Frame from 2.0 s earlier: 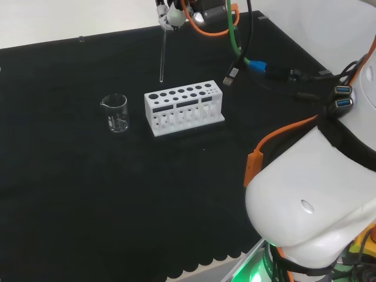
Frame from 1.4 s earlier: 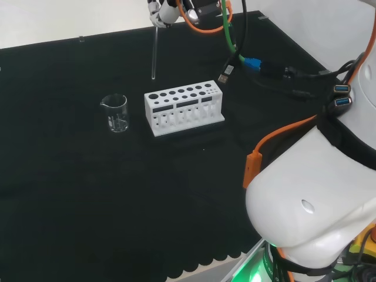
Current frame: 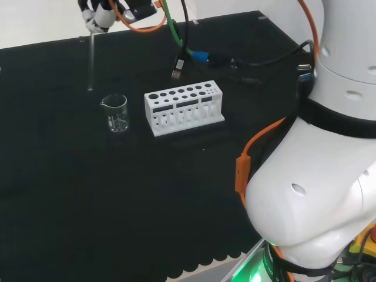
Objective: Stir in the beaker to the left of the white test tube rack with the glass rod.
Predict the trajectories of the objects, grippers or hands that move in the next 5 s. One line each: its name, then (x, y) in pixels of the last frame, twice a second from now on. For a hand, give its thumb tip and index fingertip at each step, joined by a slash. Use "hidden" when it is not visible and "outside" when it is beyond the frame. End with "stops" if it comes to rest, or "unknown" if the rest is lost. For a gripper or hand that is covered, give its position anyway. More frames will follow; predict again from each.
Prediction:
glass rod: (92, 52) (98, 48) (104, 45) (106, 49) (109, 58) (111, 67) (114, 75) (113, 78) (112, 81) (111, 80) (114, 76)
robot hand: (96, 30)/(90, 27) (103, 25)/(96, 23) (107, 25)/(100, 22) (110, 29)/(103, 26) (112, 38)/(106, 35) (115, 47)/(108, 44) (117, 56)/(110, 53) (116, 59)/(109, 56) (114, 62)/(108, 59) (113, 61)/(107, 59) (117, 58)/(110, 56)

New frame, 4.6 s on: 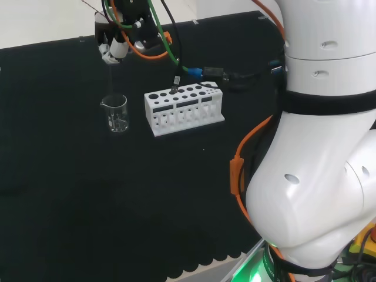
glass rod: (110, 79) (115, 76) (120, 78) (120, 84) (115, 81) (115, 78) (119, 78) (123, 78) (121, 83) (116, 83) (109, 80)
robot hand: (113, 61)/(106, 58) (117, 58)/(111, 55) (123, 59)/(116, 56) (125, 65)/(118, 62) (119, 63)/(113, 60) (118, 59)/(112, 57) (123, 59)/(116, 56) (127, 59)/(120, 56) (125, 64)/(119, 61) (119, 64)/(113, 62) (112, 61)/(106, 59)

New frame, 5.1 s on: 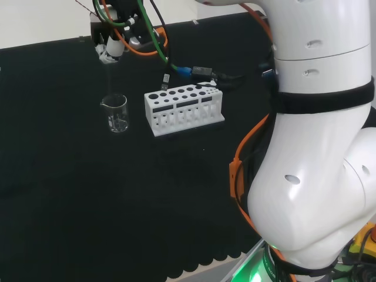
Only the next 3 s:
glass rod: (108, 79) (116, 76) (117, 74) (119, 79) (120, 84) (115, 85) (109, 83)
robot hand: (110, 61)/(104, 58) (120, 58)/(114, 55) (120, 55)/(114, 53) (124, 60)/(117, 58) (127, 65)/(120, 63) (120, 66)/(113, 64) (112, 64)/(105, 61)

